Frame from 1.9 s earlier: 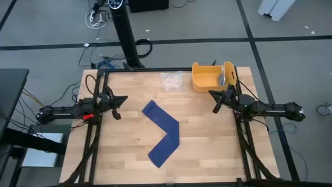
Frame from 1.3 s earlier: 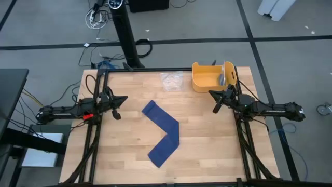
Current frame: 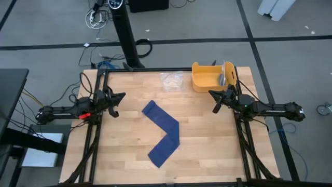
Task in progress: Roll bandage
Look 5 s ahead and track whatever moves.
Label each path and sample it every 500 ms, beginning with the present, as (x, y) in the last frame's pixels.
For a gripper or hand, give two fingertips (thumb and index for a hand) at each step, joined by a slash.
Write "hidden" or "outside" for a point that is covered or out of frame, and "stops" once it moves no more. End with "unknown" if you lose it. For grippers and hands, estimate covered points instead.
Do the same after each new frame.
blue bandage: (164, 133) (164, 133) (164, 133) (164, 133) (164, 133) (164, 133) (164, 133) (164, 132) (165, 128) (169, 124) (170, 126)
robot's left gripper: (126, 95)/(126, 95) (135, 109)/(135, 111) (137, 123)/(137, 124) (143, 136)/(143, 136) (149, 151)/(149, 151) (153, 162)/(152, 163) (150, 155)/(148, 158) (151, 152)/(151, 152) (172, 145)/(172, 145) (188, 133)/(188, 133) (191, 138)/(191, 139)

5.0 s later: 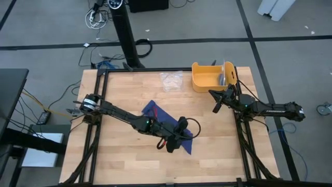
blue bandage: (170, 126) (172, 128) (175, 130) stops
robot's left gripper: (191, 138)/(191, 139) (203, 147)/(203, 147) (206, 149)/(205, 150) (207, 148)/(206, 151) (207, 147)/(206, 152) (200, 154)/(199, 157) (198, 159)/(198, 159) (197, 152)/(197, 152) (177, 146)/(177, 146) (150, 122)/(150, 122) (145, 116)/(147, 118)
robot's right gripper: (209, 91)/(209, 90) (209, 90)/(209, 90) (209, 90)/(209, 90) (209, 90)/(209, 90) (209, 90)/(209, 90) (209, 90)/(209, 90) (209, 90)/(209, 90) (209, 90)/(209, 90) (212, 86)/(212, 86) (205, 97)/(205, 97) (200, 107)/(199, 104)

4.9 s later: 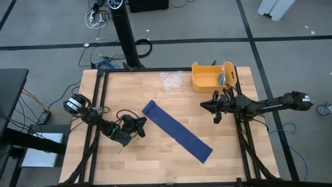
robot's left gripper: (145, 117)/(147, 118) (144, 114)/(147, 115) (149, 119)/(151, 121) (150, 129)/(152, 133) (142, 117)/(145, 118) (142, 114)/(146, 115) (144, 112)/(147, 113) (145, 109)/(148, 109) (145, 104)/(148, 105) (151, 101)/(151, 101) (156, 103)/(156, 104)
robot's right gripper: (200, 105)/(200, 104) (197, 110)/(197, 107) (195, 113)/(195, 109) (192, 117)/(191, 113) (190, 118)/(190, 115) (190, 118)/(190, 114) (190, 117)/(190, 113) (190, 116)/(190, 113) stops

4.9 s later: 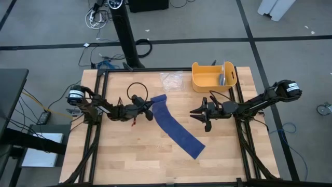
blue bandage: (175, 128) (179, 133) (181, 135) (181, 135) (181, 136) (182, 137) (182, 138) (182, 138) (174, 130) (170, 120) (165, 109)
robot's left gripper: (154, 102)/(154, 102) (157, 116)/(157, 116) (157, 120)/(157, 120) (157, 120)/(157, 121) (158, 121)/(158, 121) (158, 121)/(158, 123) (160, 122)/(160, 124) (160, 122)/(160, 123) (152, 110)/(152, 111) (160, 102)/(161, 103) (158, 94)/(158, 95)
robot's right gripper: (190, 116)/(189, 112) (181, 113)/(181, 112) (171, 117)/(171, 117) (174, 116)/(174, 116) (173, 120)/(173, 119) (174, 122)/(173, 121) (174, 124)/(174, 124) (174, 123)/(174, 122) (181, 124)/(181, 120) stops

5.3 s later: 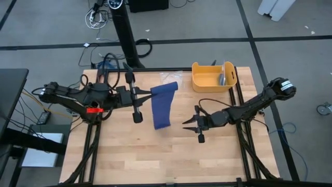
blue bandage: (162, 103) (161, 97) (161, 94) (161, 95) (162, 95) (162, 95) (162, 94) (162, 94) (160, 98) (164, 112) (167, 114)
passer-by's hand: outside outside outside outside outside outside outside outside (282, 63)/(281, 68) (265, 25)/(266, 31) outside
robot's left gripper: (157, 92)/(157, 93) (153, 86)/(153, 86) (152, 84)/(152, 85) (151, 82)/(151, 83) (151, 84)/(151, 85) (151, 84)/(151, 85) (151, 84)/(151, 85) (151, 83)/(151, 84) (150, 82)/(151, 83) (153, 85)/(153, 86) (152, 94)/(152, 95)
robot's right gripper: (183, 128)/(182, 124) (170, 133)/(170, 129) (170, 128)/(169, 124) (176, 126)/(176, 122) (177, 122)/(177, 119) (173, 119)/(173, 114) (171, 120)/(171, 114) (165, 124)/(165, 119) (166, 132)/(166, 132) (172, 148)/(172, 148) (171, 147)/(171, 147)

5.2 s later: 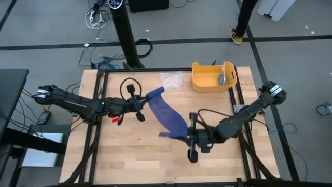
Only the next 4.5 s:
blue bandage: (168, 115) (168, 108) (169, 91) (166, 95) (162, 98) (161, 100) (160, 112) (158, 130) (158, 132) (156, 128)
robot's left gripper: (152, 97)/(152, 98) (151, 106)/(151, 106) (152, 115)/(152, 115) (151, 129)/(151, 130) (151, 138)/(151, 138) (152, 136)/(152, 137) (152, 136)/(152, 137) (153, 134)/(153, 135) (154, 132)/(154, 133) (149, 127)/(149, 127)
robot's right gripper: (171, 136)/(171, 136) (175, 102)/(175, 102) (174, 73)/(174, 73) (167, 59)/(167, 59) (161, 61)/(162, 58) (163, 63)/(166, 57) (166, 69)/(170, 63) (166, 81)/(166, 76) (176, 100)/(176, 98) (174, 114)/(174, 113)

